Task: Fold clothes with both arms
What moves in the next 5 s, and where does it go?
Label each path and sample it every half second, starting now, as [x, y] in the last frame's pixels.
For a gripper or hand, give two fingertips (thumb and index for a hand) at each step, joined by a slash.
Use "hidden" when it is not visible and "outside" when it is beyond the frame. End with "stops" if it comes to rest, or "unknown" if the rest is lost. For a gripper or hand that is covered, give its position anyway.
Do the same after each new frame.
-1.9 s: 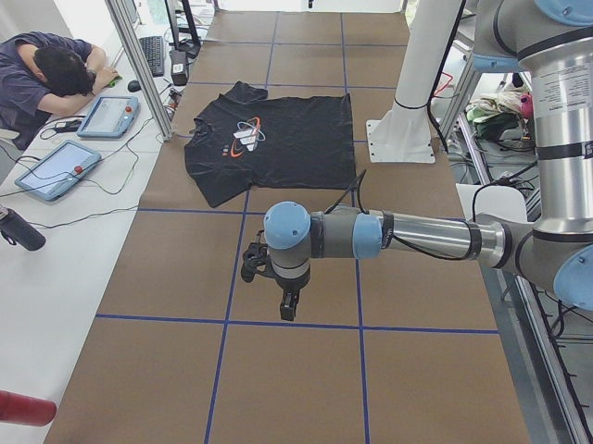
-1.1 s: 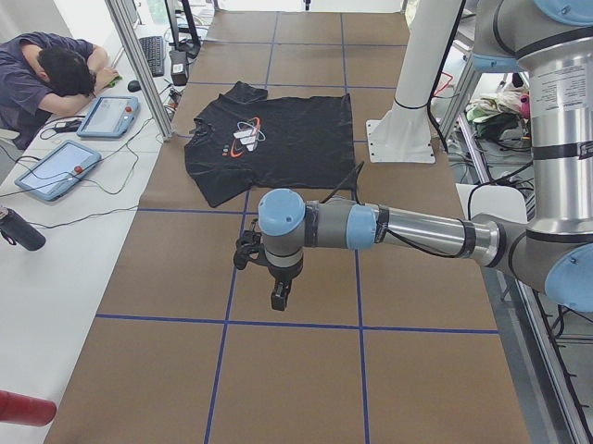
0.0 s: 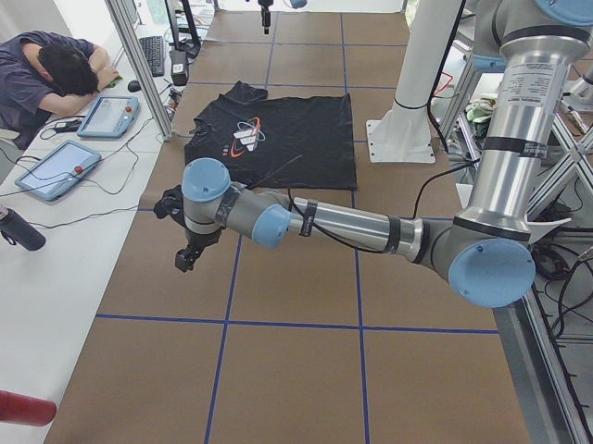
robot's left gripper: [192, 266]/[215, 241] [181, 243]/[198, 218] [202, 220]/[215, 197] stops
robot's right gripper: [267, 33]/[265, 25] [242, 51]/[242, 43] [230, 72]/[231, 65] [233, 82]/[233, 74] [236, 85]/[236, 79] [238, 84]/[237, 80] [238, 83]/[238, 82] [236, 82]/[236, 82] [226, 87]/[226, 87] [225, 103]/[225, 103] [228, 113]/[228, 113]

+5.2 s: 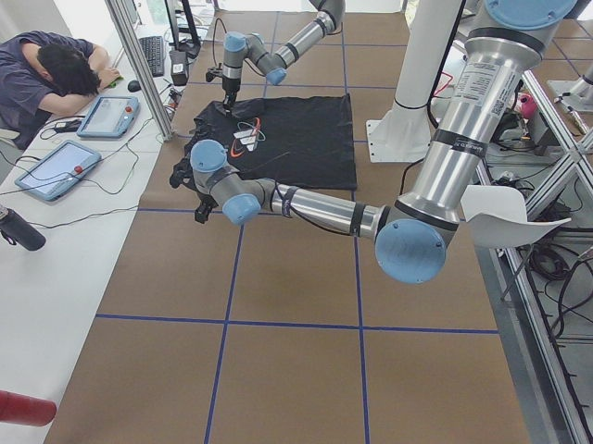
robot's left gripper: [205, 218]/[218, 194] [205, 218]/[218, 195] [208, 214]/[220, 192] [206, 208]/[214, 186] [206, 210]/[212, 191] [206, 212]/[209, 194] [204, 208]/[207, 195] [206, 205]/[208, 195] [208, 207]/[210, 198] [209, 209]/[211, 200] [212, 208]/[214, 201]
robot's right gripper: [229, 115]/[229, 115] [228, 122]/[230, 119] [224, 117]/[230, 108] [225, 96]/[229, 86] [241, 72]/[241, 63] [247, 65]/[246, 57] stops

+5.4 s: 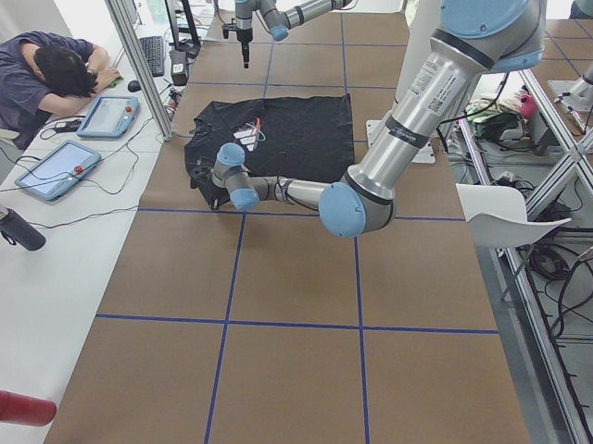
robot's left gripper: [213, 207]/[214, 202] [215, 201]/[215, 200] [217, 184]/[217, 183] [227, 158]/[227, 157] [234, 145]/[234, 145] [232, 144]/[232, 141] [236, 150]/[236, 132] [262, 164]/[264, 144] [290, 173]/[292, 152] [330, 176]/[330, 156] [348, 183]/[347, 163]
robot's right gripper: [247, 67]/[246, 58] [247, 67]/[246, 59] [247, 67]/[246, 59] [247, 67]/[246, 59] [247, 67]/[246, 59] [246, 68]/[246, 59] [246, 71]/[246, 63] [269, 79]/[270, 71] [314, 84]/[314, 76] [345, 87]/[344, 78] [352, 90]/[351, 81]

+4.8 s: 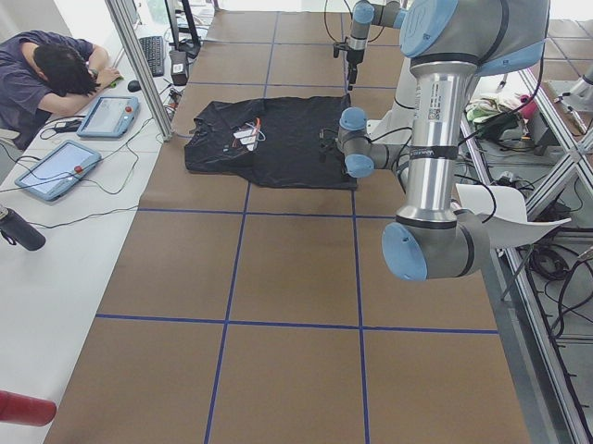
robot's left gripper: [344, 181]/[342, 161] [353, 186]/[351, 167] [356, 190]/[354, 171] [356, 190]/[355, 172] [356, 187]/[355, 176] [356, 188]/[355, 178] [356, 189]/[355, 181] [356, 185]/[356, 185] stops
robot's right gripper: [350, 90]/[350, 80] [353, 92]/[351, 82] [352, 95]/[350, 85] [350, 99]/[349, 90] [350, 98]/[348, 89] [350, 98]/[349, 89] [350, 98]/[349, 89] [350, 98]/[349, 89] [350, 97]/[349, 88] [352, 98]/[351, 91] [353, 98]/[352, 94]

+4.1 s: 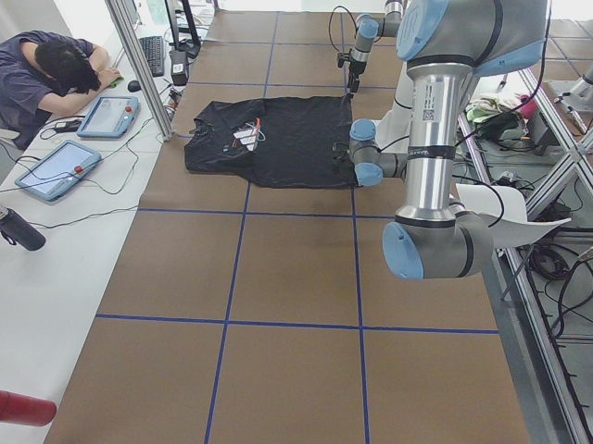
robot's left gripper: [356, 184]/[356, 184] [356, 183]/[356, 183] [356, 184]/[356, 183] [356, 183]/[356, 182] [356, 183]/[356, 182] [356, 183]/[356, 182] [356, 182]/[356, 182] [356, 182]/[356, 182] [356, 182]/[356, 181] [356, 181]/[356, 181] [360, 172]/[360, 171]

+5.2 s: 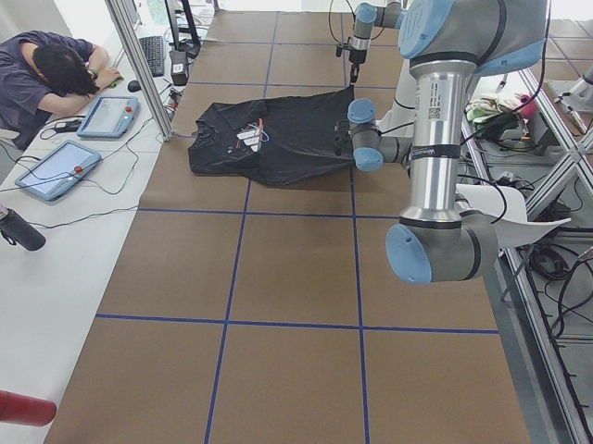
black printed T-shirt: [275, 136] [292, 136] [306, 135] [298, 138] [291, 140] [286, 137] [280, 135] [275, 136] [274, 137] stops
hand on the left: [114, 71]/[120, 76] [114, 71]/[120, 76] [114, 71]/[120, 76] [114, 71]/[120, 76] [114, 71]/[120, 76] [114, 71]/[120, 75] [113, 69]/[120, 73] [105, 63]/[111, 65] [61, 50]/[61, 45] [25, 39]/[20, 29] [21, 38]/[20, 28]
robot's left gripper: [365, 161]/[365, 161] [383, 139]/[383, 139] [389, 131]/[389, 131] [342, 149]/[342, 148] [296, 143]/[296, 143] [276, 137]/[276, 137] [249, 146]/[249, 146] [235, 161]/[235, 160] [232, 163]/[232, 163] [230, 164]/[230, 164] [227, 165]/[227, 165]
robot's right gripper: [351, 88]/[351, 88] [370, 73]/[370, 73] [383, 58]/[383, 58] [354, 65]/[354, 65] [321, 66]/[321, 66] [298, 59]/[298, 59] [272, 68]/[272, 68] [256, 78]/[256, 78] [251, 79]/[251, 79] stops

